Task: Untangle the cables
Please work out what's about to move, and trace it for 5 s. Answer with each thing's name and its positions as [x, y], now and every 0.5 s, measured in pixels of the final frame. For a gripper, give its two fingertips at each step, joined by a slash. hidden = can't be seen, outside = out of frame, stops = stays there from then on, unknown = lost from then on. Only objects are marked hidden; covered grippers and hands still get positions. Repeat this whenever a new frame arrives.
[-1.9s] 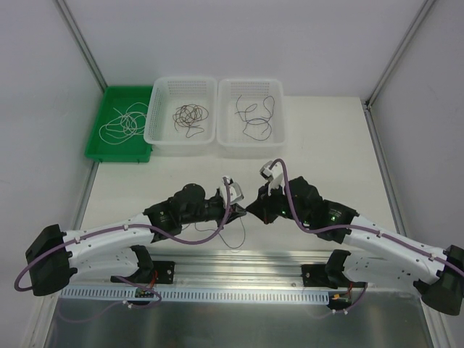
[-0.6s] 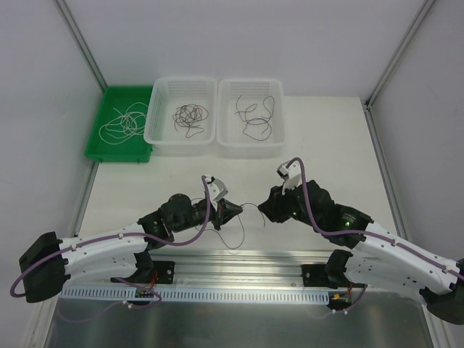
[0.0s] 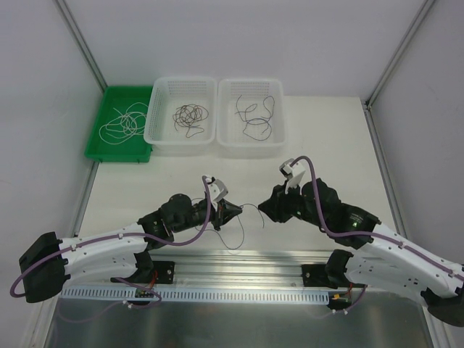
thin dark cable: [223, 222] [223, 223] [223, 225] [222, 227] [223, 229] [224, 231] [224, 233] [220, 232] [218, 229] [215, 224] [213, 221]
robot's left gripper: [242, 209]/[242, 209] [242, 209]/[242, 210] [243, 213]/[243, 213] [241, 225]/[241, 226] [245, 233]/[245, 235] [244, 234]/[243, 235] [247, 242]/[246, 244] [247, 235]/[246, 239] [233, 213]/[236, 236] [232, 208]/[238, 224] [235, 204]/[236, 207]
robot's right gripper: [259, 206]/[263, 203] [256, 210]/[258, 209] [255, 213]/[255, 213] [255, 226]/[255, 226] [252, 239]/[252, 239] [253, 243]/[253, 243] [253, 246]/[253, 246] [252, 250]/[252, 250] [253, 228]/[253, 228] [246, 218]/[246, 218] [243, 215]/[243, 215]

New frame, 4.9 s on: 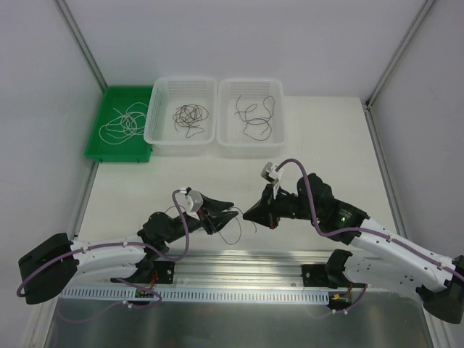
robot's left gripper: [234, 203]/[237, 210] [236, 212]/[236, 212] [241, 223]/[241, 223] [241, 225]/[241, 226] [240, 223]/[240, 223] [239, 218]/[239, 219] [238, 216]/[238, 216] [238, 218]/[238, 219] [244, 228]/[244, 229] [243, 229]/[243, 229] [241, 218]/[241, 218]
robot's right gripper: [243, 215]/[243, 215] [245, 222]/[245, 222] [247, 232]/[247, 232] [246, 236]/[246, 236] [246, 227]/[249, 218] [242, 218]/[246, 212] [238, 220]/[242, 215] [238, 222]/[238, 222] [237, 227]/[237, 227] [237, 224]/[239, 220] [245, 219]/[245, 219]

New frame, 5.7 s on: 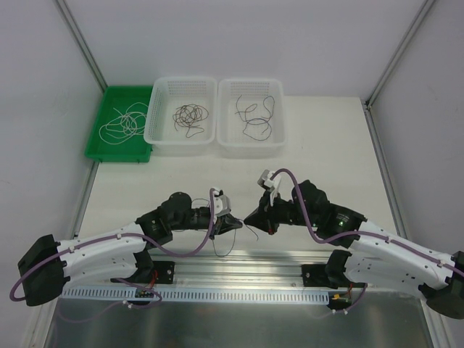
robot's left gripper: [243, 224]/[243, 225] [244, 214]/[244, 215] [244, 214]/[244, 214] [244, 214]/[244, 214] [243, 212]/[243, 212] [233, 203]/[240, 217] [241, 207]/[247, 218] [244, 211]/[247, 217] [247, 209]/[250, 215] [250, 213]/[250, 214] [254, 214]/[254, 215]
robot's right gripper: [244, 221]/[244, 221] [243, 223]/[245, 219] [242, 210]/[244, 207] [239, 208]/[241, 205] [241, 204]/[241, 204] [245, 205]/[245, 205] [244, 207]/[244, 207] [247, 203]/[247, 203] [247, 202]/[247, 202] [246, 204]/[246, 204] [247, 208]/[247, 208]

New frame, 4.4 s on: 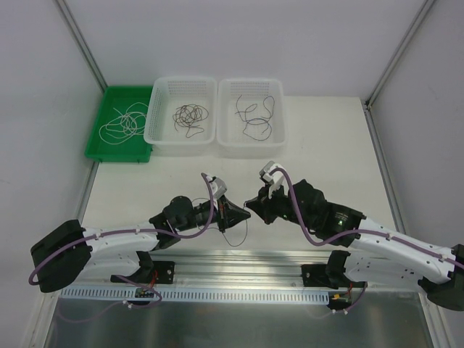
robot's left gripper: [250, 213]/[251, 213] [252, 213]/[253, 214] [255, 219]/[255, 220] [259, 222]/[259, 222] [259, 222]/[259, 222] [256, 219]/[256, 220] [253, 218]/[253, 218] [256, 221]/[256, 222] [249, 213]/[250, 213] [246, 210]/[246, 210] [243, 206]/[244, 206]
robot's right gripper: [247, 203]/[247, 203] [245, 208]/[245, 208] [255, 205]/[255, 205] [258, 207]/[258, 207] [259, 208]/[259, 208] [252, 214]/[252, 214] [251, 214]/[251, 214] [251, 215]/[252, 214] [259, 207]/[266, 200] [251, 205]/[257, 201] [250, 196]/[254, 195]

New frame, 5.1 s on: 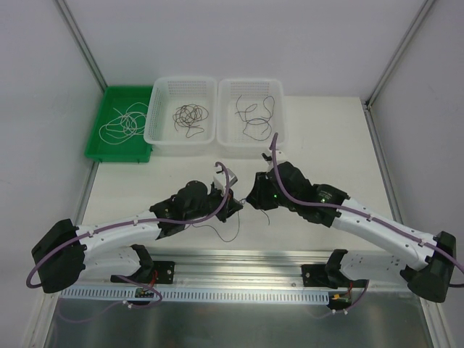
thin dark cable: [225, 219] [220, 219] [218, 219] [222, 215] [223, 213] [221, 214] [219, 214] [217, 213] stops
robot's left gripper: [243, 205]/[243, 205] [242, 204]/[243, 205] [242, 204]/[242, 205] [235, 197]/[242, 206] [238, 201]/[245, 209] [237, 198]/[244, 207] [244, 199]/[244, 200] [243, 199]/[243, 199] [241, 199]/[241, 200] [240, 197]/[240, 198] [237, 195]/[238, 195]
robot's right gripper: [248, 198]/[252, 198] [242, 198]/[246, 197] [242, 196]/[242, 196] [244, 198]/[244, 198] [242, 197]/[242, 197] [242, 198]/[242, 198] [241, 200]/[241, 200] [244, 202]/[247, 201] [241, 210]/[247, 207] [230, 210]/[236, 208] [232, 212]/[233, 212]

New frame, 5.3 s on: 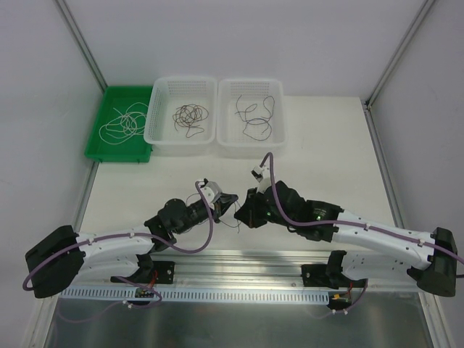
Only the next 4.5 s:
thin dark cable: [215, 211] [215, 213] [216, 216] [218, 217] [219, 218] stops
robot's left gripper: [238, 195]/[238, 196] [240, 208]/[240, 208] [237, 209]/[237, 209] [240, 214]/[240, 215] [236, 218]/[236, 218] [237, 215]/[237, 216] [239, 224]/[239, 224] [240, 217]/[240, 217] [240, 211]/[241, 211] [240, 211]/[241, 212]
robot's right gripper: [235, 215]/[235, 215] [237, 213]/[237, 213] [238, 220]/[238, 220] [237, 222]/[237, 222] [241, 222]/[241, 222] [238, 222]/[238, 222] [240, 218]/[240, 218] [245, 214]/[249, 210] [243, 209]/[247, 205] [237, 211]/[241, 207]

